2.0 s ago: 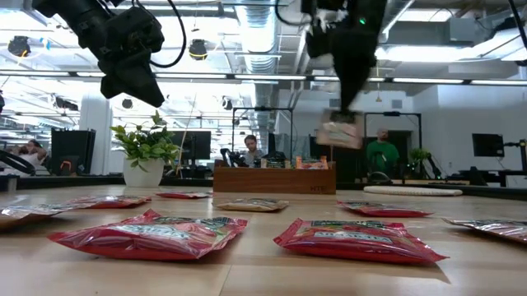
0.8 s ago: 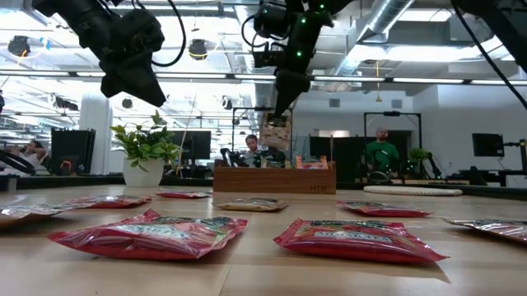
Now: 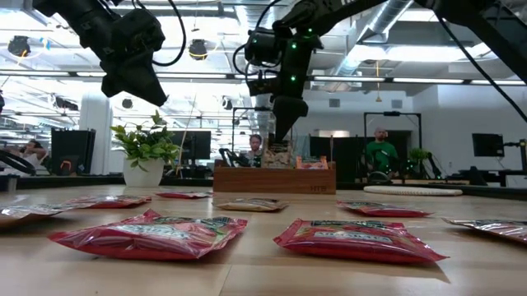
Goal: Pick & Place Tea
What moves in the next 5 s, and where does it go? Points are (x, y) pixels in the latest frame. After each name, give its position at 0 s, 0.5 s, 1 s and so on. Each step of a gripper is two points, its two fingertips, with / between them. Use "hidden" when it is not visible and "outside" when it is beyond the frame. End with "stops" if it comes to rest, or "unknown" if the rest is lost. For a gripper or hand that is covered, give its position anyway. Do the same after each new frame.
tan tea packet: (278, 155) (275, 161) (275, 173) stops
robot's left gripper: (164, 103)/(166, 100) (164, 103)/(166, 100) (164, 103)/(166, 100) (164, 103)/(166, 100) (163, 103)/(165, 99) (162, 104)/(163, 100) (158, 112)/(160, 109) (158, 120)/(160, 118) stops
robot's right gripper: (277, 141)/(277, 141) (276, 145)/(276, 145) (279, 146)/(278, 144) (310, 98)/(308, 102) (418, 75)/(406, 87) (492, 136)/(466, 146) (465, 184)/(445, 189) (488, 189)/(465, 193) (515, 220)/(491, 220) outside/(505, 245) (504, 241)/(502, 241)

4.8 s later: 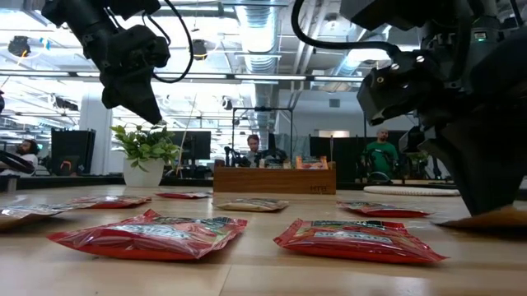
tan tea packet: (494, 220) (509, 218) (395, 143) (301, 111) (279, 122) (278, 140) (277, 157) (276, 166) (276, 170) (276, 174) (276, 174)
robot's left gripper: (159, 121)/(161, 119) (159, 121)/(161, 119) (160, 121)/(161, 118) (162, 119)/(163, 117) (171, 113)/(172, 110) (172, 112)/(174, 109) stops
robot's right gripper: (507, 242)/(500, 241) (508, 221)/(508, 221) (394, 111)/(394, 111) (296, 87)/(296, 87) (289, 107)/(289, 107) (281, 133)/(281, 133) (282, 152)/(282, 152) (280, 151)/(280, 151) (280, 147)/(278, 142) (283, 138)/(280, 134) (288, 66)/(286, 71)

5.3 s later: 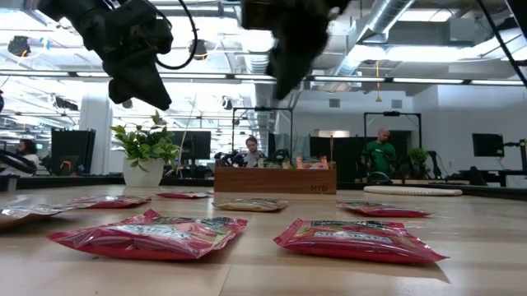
tan tea packet: (252, 205) (252, 205) (253, 204) (258, 202) (272, 199) (282, 187) (281, 159) (276, 149) (273, 153) (276, 162) (277, 168)
robot's left gripper: (170, 107)/(171, 103) (161, 106)/(162, 102) (161, 105)/(161, 101) (160, 106)/(160, 102) (160, 106)/(160, 102) (160, 106)/(160, 102) (161, 105)/(161, 101) (162, 105)/(163, 101) (165, 103)/(165, 99) stops
robot's right gripper: (284, 91)/(281, 97) (268, 157)/(267, 161) (269, 179)/(270, 180) (274, 201)/(274, 200) (286, 201)/(286, 201) (288, 159)/(288, 159) (287, 128)/(287, 128) (281, 136)/(281, 136) (282, 139)/(282, 139) (282, 144)/(282, 144) (284, 153)/(284, 153)

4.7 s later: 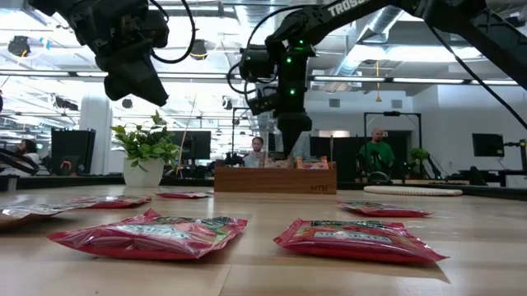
tan tea packet: (28, 215) (28, 215) (28, 215) (28, 215) (28, 215) (28, 215) (28, 215) (28, 215) (29, 215) (35, 203) (107, 130)
robot's left gripper: (166, 102)/(167, 98) (167, 102)/(168, 98) (167, 102)/(168, 98) (160, 101)/(161, 96) (92, 114)/(89, 108) (83, 161)/(77, 155) (90, 194)/(85, 192) (90, 178)/(85, 178) (57, 231)/(49, 234) (68, 222)/(68, 222) (91, 123)/(91, 123)
robot's right gripper: (287, 154)/(287, 154) (283, 153)/(283, 153) (284, 153)/(283, 150) (318, 88)/(318, 90) (364, 59)/(363, 65) (412, 54)/(409, 63) (425, 44)/(419, 53) (429, 40)/(422, 49) (424, 38)/(417, 47) stops

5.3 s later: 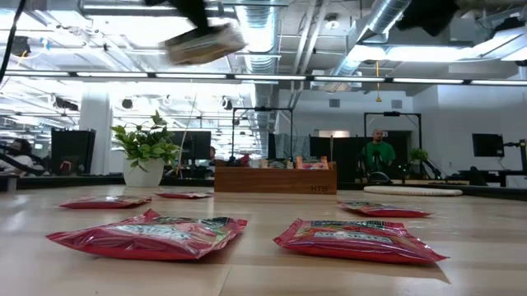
tan tea packet: (203, 45) (264, 37) (315, 32) (323, 35) (326, 34) (327, 34) (328, 33) (327, 32) (320, 39) (287, 78) (264, 137)
robot's left gripper: (190, 43)/(190, 43) (268, 20)/(268, 20) (306, 13)/(306, 13) (312, 11)/(312, 11) (315, 12)/(315, 12) (317, 12)/(317, 12) (317, 11)/(317, 11) (317, 11)/(317, 11) (307, 12)/(316, 9) (199, 36)/(206, 42) (146, 63)/(153, 70)
robot's right gripper: (404, 18)/(398, 29) outside/(336, 12) (323, 11)/(323, 32) (322, 17)/(322, 34) (322, 11)/(321, 24) (322, 12)/(322, 22) (324, 12)/(324, 12) (324, 12)/(324, 12) (323, 15)/(323, 15) (280, 60)/(280, 60) (265, 122)/(265, 122)

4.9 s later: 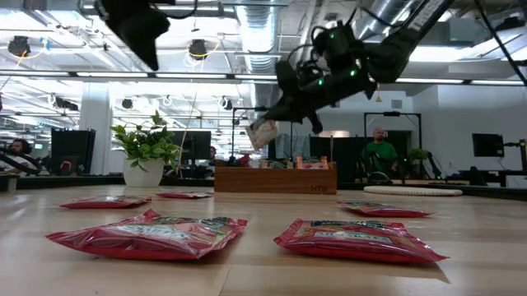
tan tea packet: (262, 134) (271, 150) (275, 156) (276, 158) (277, 161) (277, 163) stops
robot's left gripper: (152, 60)/(159, 67) (135, 63)/(142, 67) (138, 61)/(144, 66) stops
robot's right gripper: (264, 115)/(264, 115) (273, 134)/(273, 134) (275, 137)/(275, 137) (275, 137)/(275, 137) (276, 140)/(278, 141) (276, 139)/(280, 140) (268, 131)/(269, 131) (276, 138)/(280, 141) (267, 150)/(271, 152) (270, 149)/(273, 152) (272, 150)/(273, 151)

